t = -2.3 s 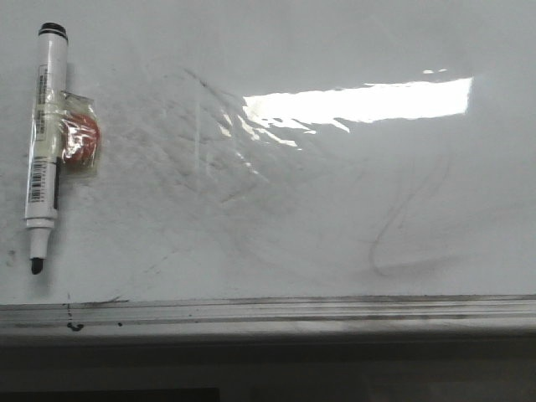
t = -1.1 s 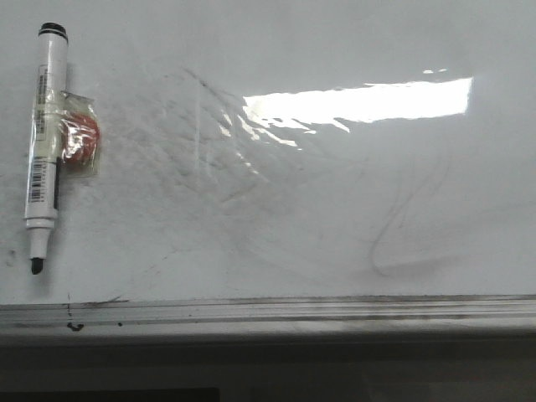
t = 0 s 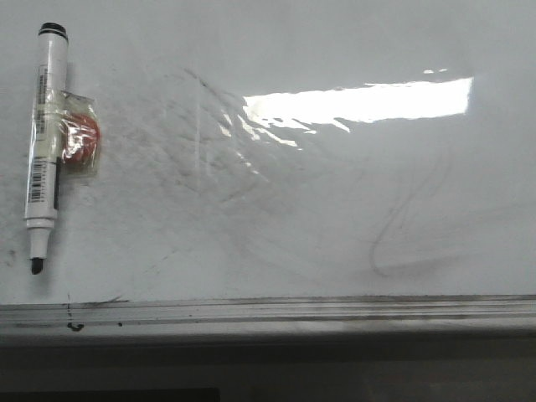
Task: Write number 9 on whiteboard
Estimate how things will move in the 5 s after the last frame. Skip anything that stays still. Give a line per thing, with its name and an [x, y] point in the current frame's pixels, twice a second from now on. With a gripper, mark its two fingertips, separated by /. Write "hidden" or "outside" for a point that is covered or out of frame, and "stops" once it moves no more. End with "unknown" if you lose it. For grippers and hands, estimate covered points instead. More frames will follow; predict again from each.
white marker with taped red magnet: [49, 145] [49, 145] [49, 145] [50, 145] [67, 150] [108, 162] [145, 180] [162, 129] [179, 73] [198, 35] [220, 25]
left gripper: outside outside outside outside [94, 180]/[78, 168] [112, 215]/[95, 185] [130, 252]/[112, 206] outside outside outside outside
right gripper: outside outside outside outside outside outside [204, 108]/[249, 114] [201, 69]/[248, 76] [216, 27]/[258, 37] [224, 2]/[264, 13] outside

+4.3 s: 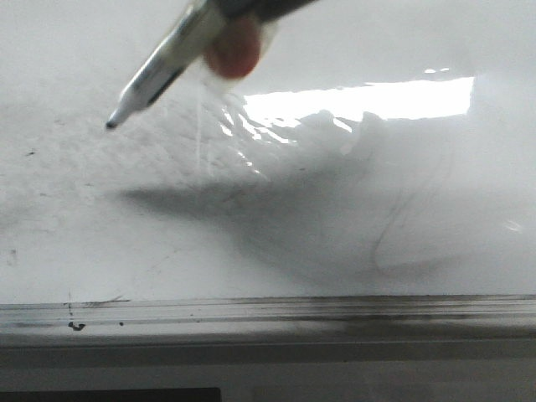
white marker with taped red magnet: [189, 39] [211, 29] [233, 19] [250, 25] [250, 90] [167, 122] [152, 117] [89, 110] [56, 131] [59, 131] [63, 130]
left gripper: outside outside outside outside outside [175, 186]/[144, 129] [172, 172]/[139, 135] [113, 142]/[90, 140] [81, 157]/[61, 172] outside outside
right gripper: [224, 2]/[264, 13] outside outside outside [275, 29]/[317, 46] [193, 49]/[256, 71] [185, 42]/[255, 63] [166, 38]/[264, 55] [167, 39]/[265, 56] outside outside

